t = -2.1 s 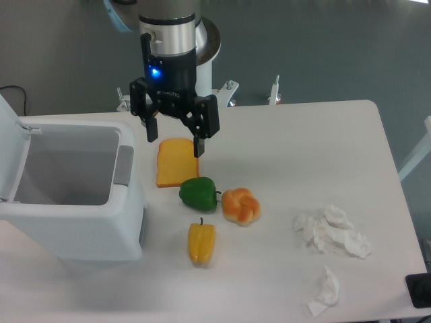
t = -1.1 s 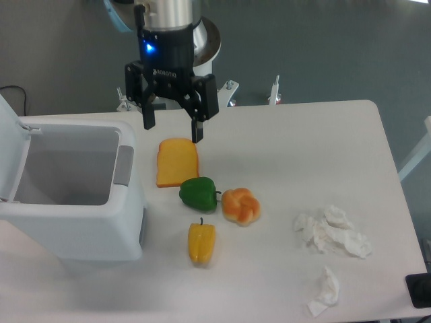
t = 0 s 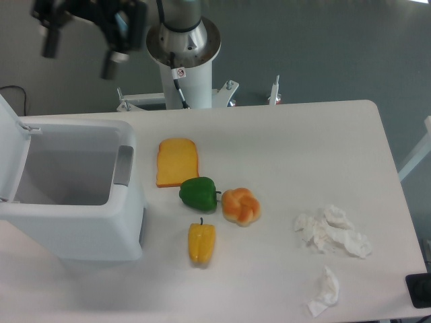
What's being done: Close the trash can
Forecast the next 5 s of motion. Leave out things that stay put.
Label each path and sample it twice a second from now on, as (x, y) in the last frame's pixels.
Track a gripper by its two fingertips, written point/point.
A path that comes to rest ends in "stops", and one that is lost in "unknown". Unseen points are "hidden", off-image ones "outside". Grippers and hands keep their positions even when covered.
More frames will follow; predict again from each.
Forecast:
white trash can lid: (4, 143) (4, 143) (4, 143) (4, 143) (4, 143) (4, 143) (4, 143) (4, 143) (5, 140) (6, 140) (16, 147)
gripper: (103, 73)/(48, 53) (27, 59)/outside outside outside outside outside outside outside outside outside (11, 122)/outside

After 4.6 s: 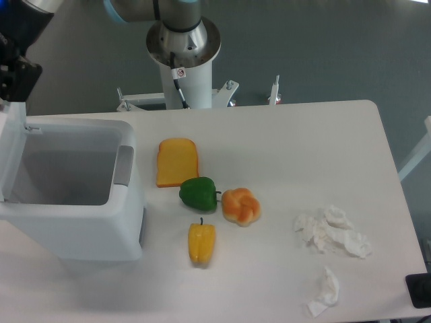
white trash can lid: (7, 140) (19, 149) (35, 155) (47, 158) (53, 160) (55, 161) (56, 163) stops
gripper: outside (22, 125)/outside (53, 130)/(15, 101) (69, 141)/(30, 112) (87, 143)/(37, 120) (91, 145)/(40, 123) (95, 158)/(46, 137) (98, 162)/(49, 141) (99, 164)/(50, 143) stops

